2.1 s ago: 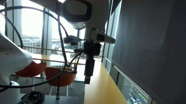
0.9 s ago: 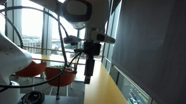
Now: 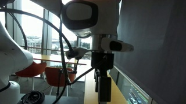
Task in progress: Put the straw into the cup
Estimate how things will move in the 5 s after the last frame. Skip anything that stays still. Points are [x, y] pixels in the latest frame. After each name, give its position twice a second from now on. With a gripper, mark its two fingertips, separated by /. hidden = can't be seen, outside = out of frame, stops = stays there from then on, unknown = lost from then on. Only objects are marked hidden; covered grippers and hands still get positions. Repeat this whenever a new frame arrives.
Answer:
gripper: outside/[98, 92] outside outside stops

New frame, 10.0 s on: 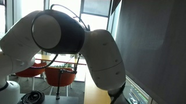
clear plastic straw: hidden hidden hidden hidden hidden [94, 103] [95, 103] [97, 102] [98, 101] [100, 99] [105, 99]
gripper: outside outside outside outside outside outside [105, 103]/[105, 103] [104, 103]/[104, 103] [104, 101]/[104, 101] [105, 102]/[105, 102] [109, 103]/[109, 103]

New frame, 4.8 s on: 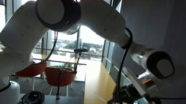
clear plastic straw: [103, 100] [107, 98] [110, 96] [110, 97] [108, 100] [107, 102] [107, 103] hidden hidden hidden hidden
gripper: [107, 103]/[107, 103] [111, 103]/[111, 103] [113, 100]/[113, 100] [115, 103]/[115, 103] outside outside outside outside outside stops

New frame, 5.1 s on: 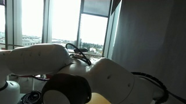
gripper: outside outside outside outside outside/[121, 103] outside/[122, 98] outside/[123, 97] outside/[126, 103] outside outside/[120, 103] outside

